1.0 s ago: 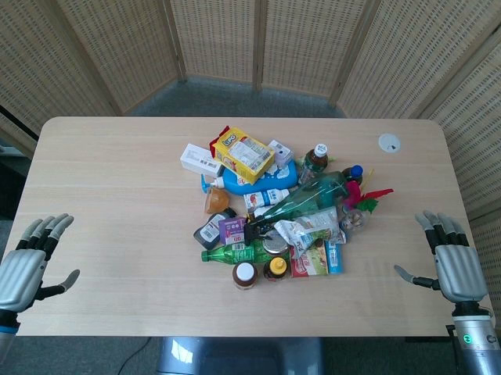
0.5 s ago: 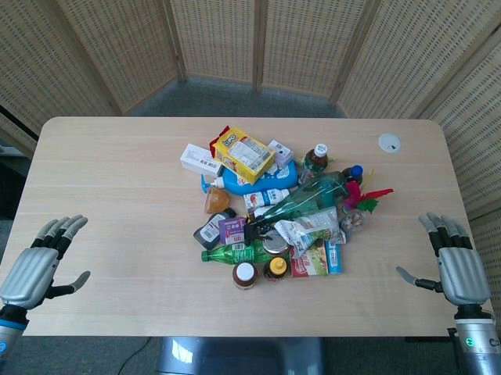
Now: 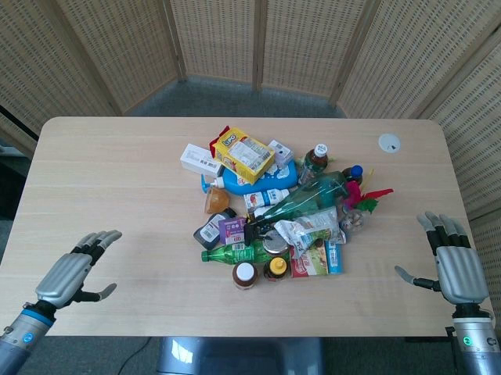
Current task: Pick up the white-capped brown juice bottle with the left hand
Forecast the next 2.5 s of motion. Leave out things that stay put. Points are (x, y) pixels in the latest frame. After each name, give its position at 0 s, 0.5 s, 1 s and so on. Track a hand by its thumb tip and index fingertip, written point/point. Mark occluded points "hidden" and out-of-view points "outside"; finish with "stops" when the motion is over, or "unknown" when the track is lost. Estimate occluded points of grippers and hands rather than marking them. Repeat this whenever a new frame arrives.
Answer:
white-capped brown juice bottle: (245, 277) (245, 277) (245, 277) (245, 277) (244, 268) (211, 241)
left robot hand: (116, 284)/(121, 234) (173, 295)/(182, 246) (213, 297)/(220, 250) (241, 295)/(247, 252) (246, 280)/(250, 251) (209, 255)/(216, 223)
right robot hand: (395, 266)/(417, 215) (406, 267)/(431, 216) (416, 268)/(445, 217) (428, 270)/(461, 220) (434, 272)/(469, 221) (419, 270)/(449, 220)

